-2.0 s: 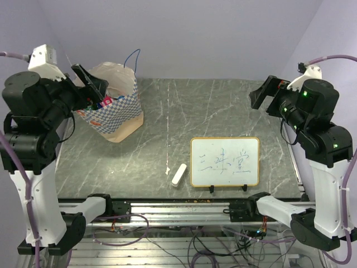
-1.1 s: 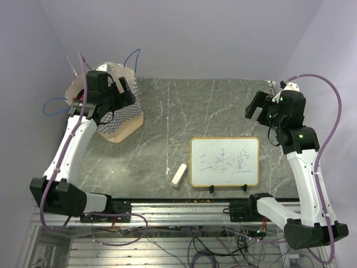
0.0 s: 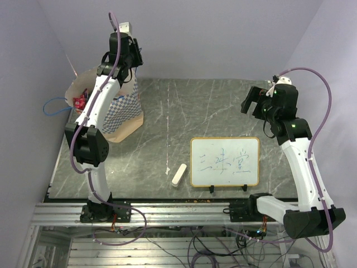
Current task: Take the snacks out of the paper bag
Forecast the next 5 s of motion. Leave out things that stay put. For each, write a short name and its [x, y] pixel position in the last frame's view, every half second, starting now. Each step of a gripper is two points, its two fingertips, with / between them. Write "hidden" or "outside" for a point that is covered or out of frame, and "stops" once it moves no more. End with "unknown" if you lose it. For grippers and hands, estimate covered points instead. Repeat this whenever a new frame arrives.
blue checkered paper bag: [108, 100] [111, 102] [137, 104] [136, 104] [136, 104] [136, 104] [135, 103] [131, 99] [142, 106] [143, 111] [145, 117]
red REAL chips bag: hidden hidden [133, 99] [135, 99] [135, 99] [135, 99] [134, 99] [133, 98] [145, 114] [146, 129] [151, 138]
purple Fox's candy bag: [85, 95] [88, 94] [128, 86] [128, 86] [128, 87] [128, 87] [129, 86] [134, 84] [141, 93] [144, 104] [146, 110]
yellow-green Fox's candy bag: hidden [92, 100] [123, 93] [124, 93] [124, 93] [124, 93] [124, 93] [128, 89] [138, 99] [138, 110] [138, 115]
robot's left gripper: [136, 57]/[142, 56] [158, 65]/[158, 65] [191, 83]/[192, 83] [127, 67]/[144, 63] [83, 96]/[95, 81] [86, 97]/[93, 83] [89, 72]/[89, 72] [107, 48]/[107, 48] [138, 63]/[138, 63] [138, 67]/[138, 67] [138, 74]/[138, 74]
robot's right gripper: [243, 104]/[264, 109] [236, 103]/[257, 107] [224, 96]/[242, 102] [197, 88]/[210, 94] [172, 79]/[183, 87] [171, 80]/[177, 85] [174, 84]/[175, 84] [153, 102]/[154, 102] [166, 123]/[166, 123] [157, 132]/[158, 131] [152, 138]/[158, 131]

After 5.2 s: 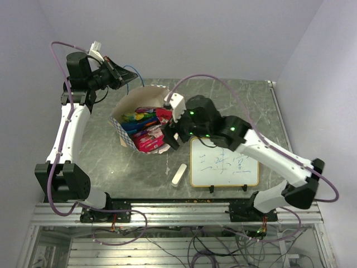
red REAL chips bag: [152, 140] [152, 140] [152, 140] [151, 139] [148, 134] [149, 108] [176, 72] [232, 62] [249, 85] [248, 93] [242, 105]
yellow-green Fox's candy bag: [138, 117] [138, 117] [138, 117] [138, 117] [137, 117] [138, 120] [139, 123] stops
robot's left gripper: [138, 75]/[138, 75] [137, 75]/[137, 75] [137, 78]/[137, 78] [138, 82]/[138, 82] [137, 84]/[137, 84] [137, 84]/[137, 84] stops
robot's right gripper: [163, 139]/[175, 124] [169, 133]/[174, 114] [163, 145]/[158, 129] [156, 141]/[154, 137] [154, 125]/[154, 124] [159, 90]/[159, 89] [192, 46]/[193, 45] [244, 54]/[245, 53] [258, 74]/[259, 74] [253, 88]/[254, 87] [232, 96]/[233, 96]

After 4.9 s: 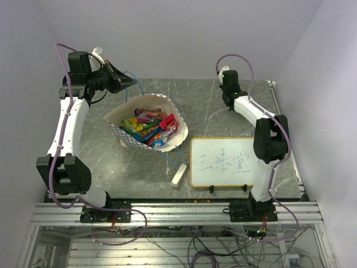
red REAL chips bag: [242, 104] [237, 107] [234, 109] [231, 111] stops
robot's left gripper: [136, 81]/[136, 81] [136, 81]/[136, 81] [136, 83]/[136, 83] [135, 83]/[135, 83] [135, 83]/[135, 83] [136, 87]/[136, 87] [136, 87]/[136, 87] [136, 86]/[136, 86] [136, 87]/[136, 87] [137, 89]/[137, 89] [137, 91]/[137, 91]
robot's right gripper: [237, 93]/[237, 93] [221, 103]/[222, 103] [207, 114]/[217, 111] [212, 105]/[225, 105] [209, 116]/[221, 118] [196, 98]/[209, 92] [163, 132]/[164, 114] [152, 132]/[152, 126] [153, 125]/[154, 119] [150, 121]/[151, 114] [148, 122]/[150, 112]

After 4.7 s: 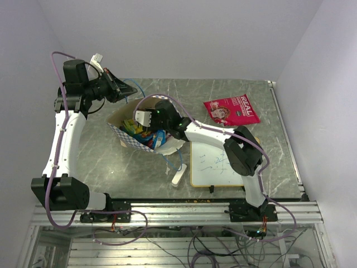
purple Fox's candy bag: [148, 114] hidden [145, 114] [145, 115] [155, 110] [187, 87] hidden hidden hidden [230, 107] [231, 108]
robot's right gripper: [149, 122]/[150, 114] [148, 119]/[150, 111] [149, 115]/[150, 114] [148, 110]/[149, 109] [157, 117]/[157, 115] [190, 99]/[190, 98] [235, 78]/[236, 77] [248, 94]/[249, 93] [245, 94]/[246, 94] [235, 101]/[236, 101] [223, 110]/[231, 106]

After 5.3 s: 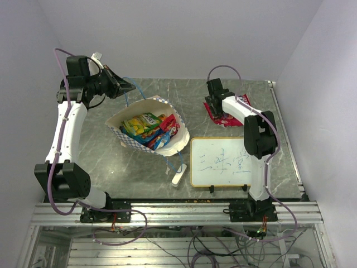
yellow-green Fox's candy bag: [141, 123] [141, 123] [141, 124] [141, 124] [140, 124] [139, 124] [140, 123] [141, 122] [143, 122] [157, 115] [194, 91]
robot's left gripper: [135, 87]/[135, 87] [137, 89]/[137, 89] [137, 87]/[137, 87] [140, 91]/[140, 91] [140, 94]/[140, 94] [141, 96]/[141, 96] [141, 98]/[141, 98] [141, 98]/[141, 98] [140, 97]/[140, 97] [137, 97]/[137, 97] [136, 99]/[136, 99]
robot's right gripper: [218, 113]/[230, 108] [199, 100]/[216, 90] [162, 123]/[167, 105] [145, 142]/[145, 126] [146, 139]/[146, 124] [142, 131]/[144, 117] [142, 124]/[142, 121] [144, 122]/[144, 122] [148, 119]/[148, 119] [163, 119]/[163, 118] [210, 87]/[211, 86]

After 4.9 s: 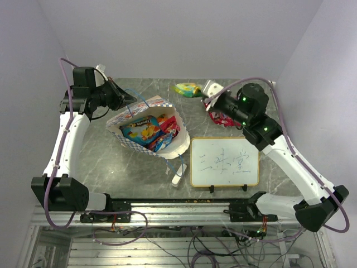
yellow-green Fox's candy bag: [189, 90] [219, 95] [224, 98] [229, 103] [231, 107] stops
robot's left gripper: [136, 99]/[136, 99] [137, 99]/[137, 99] [138, 96]/[138, 96] [138, 96]/[138, 96] [138, 95]/[138, 95] [138, 97]/[138, 97] [140, 98]/[140, 98] [141, 92]/[141, 92] [142, 92]/[142, 92] [144, 94]/[144, 94] [144, 96]/[144, 96]
robot's right gripper: [200, 91]/[200, 90] [231, 94]/[231, 94] [229, 97]/[229, 97] [229, 105]/[229, 104] [229, 115]/[230, 113] [229, 119]/[236, 110] [230, 115]/[241, 105] [192, 119]/[198, 105] [156, 144]/[154, 130] [153, 143]/[149, 131] [155, 140]/[150, 129]

